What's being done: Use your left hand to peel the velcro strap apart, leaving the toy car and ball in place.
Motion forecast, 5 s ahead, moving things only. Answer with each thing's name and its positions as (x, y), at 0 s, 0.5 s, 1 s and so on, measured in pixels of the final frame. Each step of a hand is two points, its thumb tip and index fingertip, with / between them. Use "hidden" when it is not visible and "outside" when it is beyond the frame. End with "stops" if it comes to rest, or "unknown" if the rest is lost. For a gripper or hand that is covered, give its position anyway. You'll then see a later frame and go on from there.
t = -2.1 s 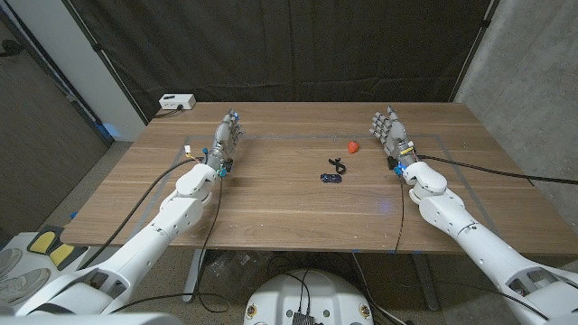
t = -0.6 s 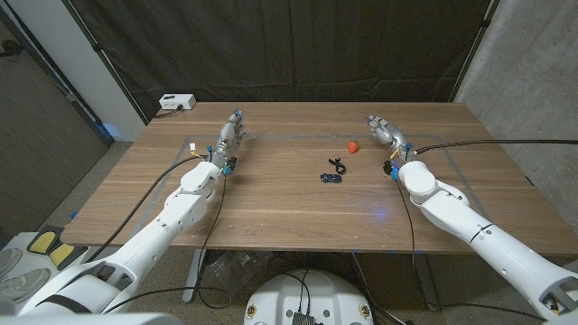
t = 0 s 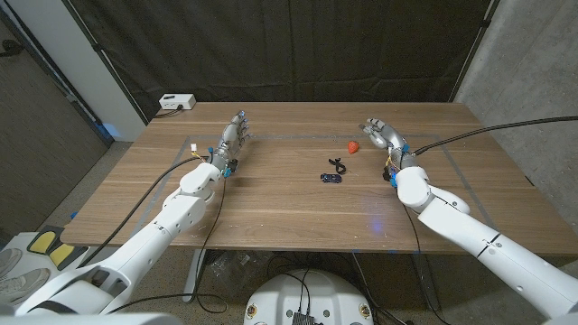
right robot hand: (364, 128)/(359, 125) (358, 135)/(358, 128) (353, 141)/(357, 131) (349, 148)/(355, 136) (346, 154)/(351, 141) (341, 160)/(349, 147) (340, 165)/(344, 152) (341, 167)/(343, 155) (341, 169)/(343, 158) stops

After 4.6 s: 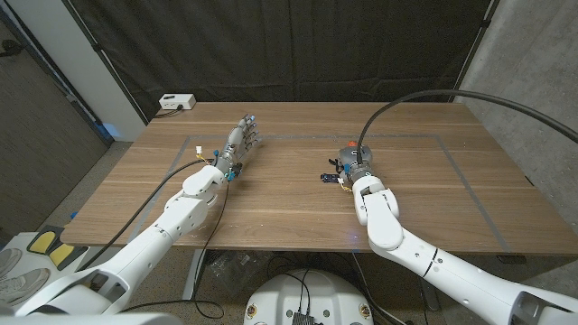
black velcro strap: (338, 166) (338, 166) (338, 165) (340, 163) (341, 162) (338, 152) (335, 146) (332, 142) (326, 137) (320, 133) (316, 130)
left robot hand: (248, 116)/(253, 116) (249, 115)/(254, 116) (251, 115)/(255, 116) (253, 115)/(257, 116) (255, 115)/(259, 116) (270, 118)/(273, 112) (281, 120)/(279, 108) (290, 123)/(283, 105) (295, 125)/(290, 105) (299, 127)/(297, 109) (302, 127)/(300, 115)
right robot hand: (341, 170)/(341, 162) (341, 169)/(341, 162) (342, 169)/(341, 162) (343, 168)/(342, 162) (345, 168)/(344, 162) (341, 159)/(341, 153) (338, 154)/(338, 149) (335, 150)/(335, 145) (329, 146)/(330, 140) (324, 141)/(324, 135) (321, 139)/(321, 133)

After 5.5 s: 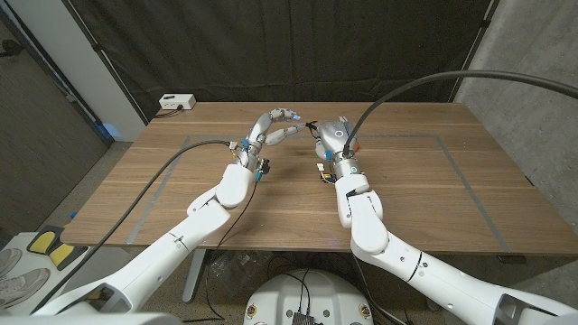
black velcro strap: (313, 129) (311, 127) (310, 127) (309, 127) (309, 126) (308, 125) (309, 124) (311, 118) (317, 114) (324, 112) (327, 110)
left robot hand: (304, 125)/(300, 117) (305, 125)/(300, 117) (305, 127)/(302, 118) (303, 125)/(301, 119) (299, 122)/(298, 120) (296, 121)/(296, 119) (300, 120)/(300, 119) (304, 121)/(305, 119) (307, 123)/(309, 120) (311, 124)/(312, 122) (307, 120)/(304, 115)
right robot hand: (318, 138)/(318, 133) (315, 136)/(315, 131) (315, 136)/(315, 131) (315, 136)/(315, 131) (313, 135)/(313, 130) (313, 135)/(313, 129) (308, 133)/(308, 127) (309, 129)/(309, 124) (316, 122)/(316, 118) (325, 116)/(324, 112) (327, 112)/(327, 109)

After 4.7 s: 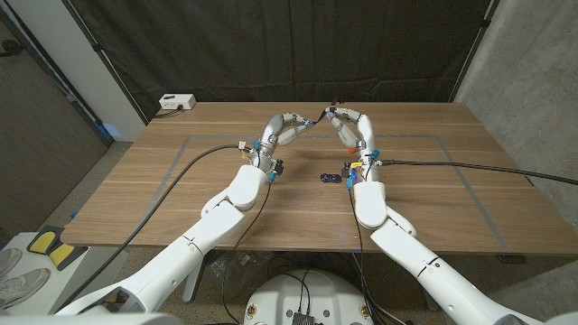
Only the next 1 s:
left robot hand: (312, 125)/(313, 123) (304, 117)/(298, 110) (295, 110)/(282, 97)

